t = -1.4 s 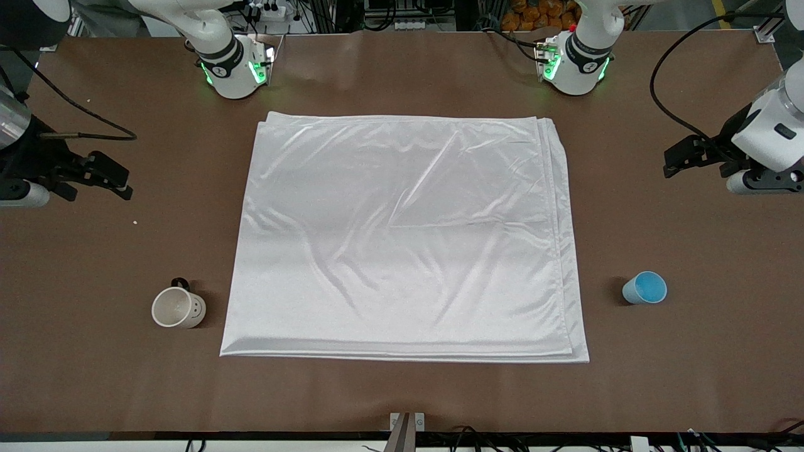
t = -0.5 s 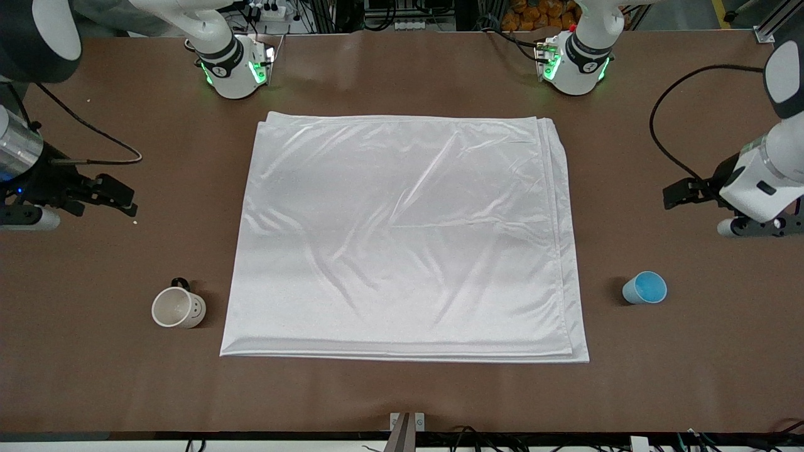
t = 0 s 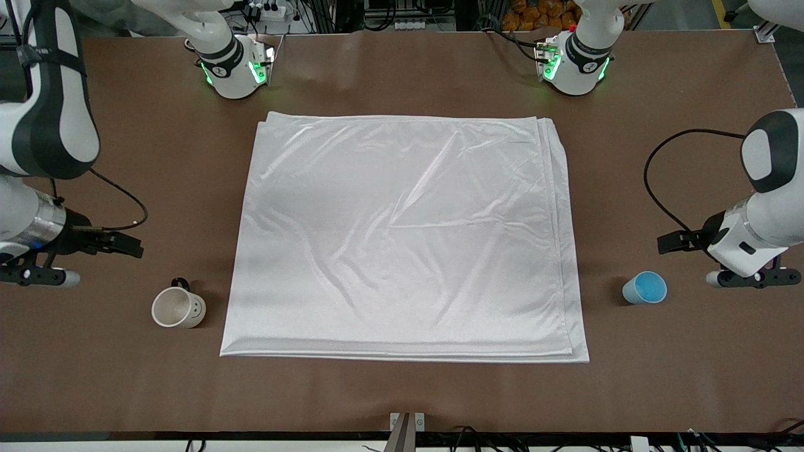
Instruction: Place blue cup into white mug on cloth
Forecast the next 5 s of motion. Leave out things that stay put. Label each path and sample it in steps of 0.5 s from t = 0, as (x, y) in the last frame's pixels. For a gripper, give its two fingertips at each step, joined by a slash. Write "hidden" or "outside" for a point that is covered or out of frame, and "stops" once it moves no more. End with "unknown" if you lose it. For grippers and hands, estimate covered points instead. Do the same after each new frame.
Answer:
white mug: (178, 306) (178, 306) (178, 306) (178, 306) (179, 311) (193, 312) (275, 296) (353, 260) (392, 245) (416, 239) (417, 241)
blue cup: (644, 289) (644, 289) (644, 289) (644, 289) (646, 290) (651, 291) (659, 295) (662, 291) (621, 278) (568, 263) (518, 250)
robot's left gripper: (661, 251)/(704, 249) (659, 274)/(700, 273) (652, 278)/(690, 277) (653, 281)/(690, 279) (650, 290)/(680, 288) (664, 291)/(667, 291) (669, 295)/(671, 295) (686, 296)/(688, 296) (621, 275)/(623, 275) (578, 264)/(580, 263) (531, 251)/(533, 250)
robot's right gripper: (97, 250)/(139, 253) (134, 273)/(170, 276) (154, 280)/(186, 284) (164, 283)/(191, 286) (179, 287)/(187, 288) (193, 288)/(200, 289) (280, 272)/(287, 273) (359, 234)/(367, 234) (398, 216)/(405, 216) (410, 218)/(419, 217) (397, 213)/(430, 211)

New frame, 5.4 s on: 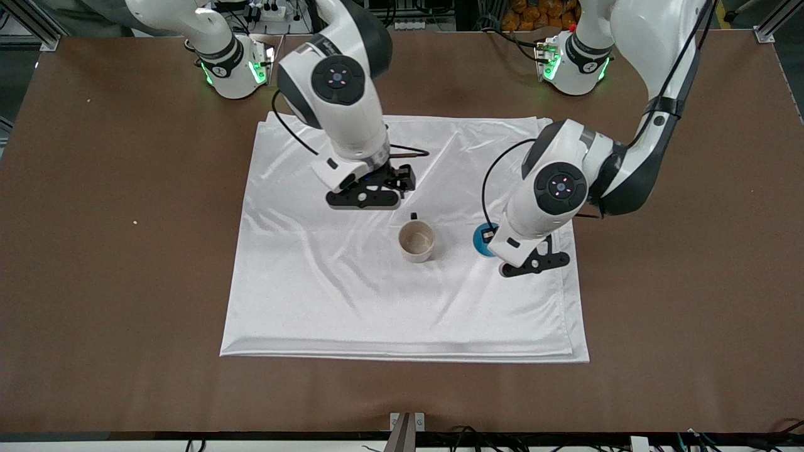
blue cup: (489, 240) (436, 226) (416, 232) (415, 236) stops
robot's left gripper: (502, 239)/(504, 239) (450, 224)/(452, 223) (429, 229)/(431, 229) (425, 234)/(426, 234) (420, 237)/(430, 235) (419, 252)/(453, 243) (502, 292)/(539, 282) (576, 308)/(616, 302) (604, 308)/(644, 303) (651, 271)/(699, 270) (694, 202)/(747, 199)
robot's right gripper: (360, 194)/(401, 194) (242, 219)/(288, 218) (138, 225)/(187, 228) (81, 229)/(130, 231) (66, 219)/(117, 220) (67, 217)/(117, 218) (54, 212)/(103, 212) (47, 204)/(97, 205) (46, 198)/(97, 199) stops

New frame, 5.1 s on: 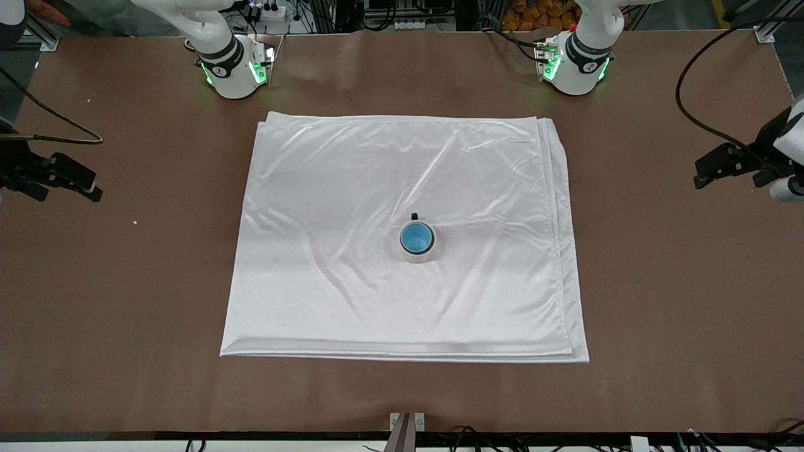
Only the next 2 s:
robot's left gripper: (698, 185)/(752, 183) (674, 167)/(728, 171) stops
robot's right gripper: (48, 196)/(98, 197) (79, 193)/(129, 189) (98, 188)/(148, 183) (76, 186)/(126, 183) (75, 186)/(125, 183)

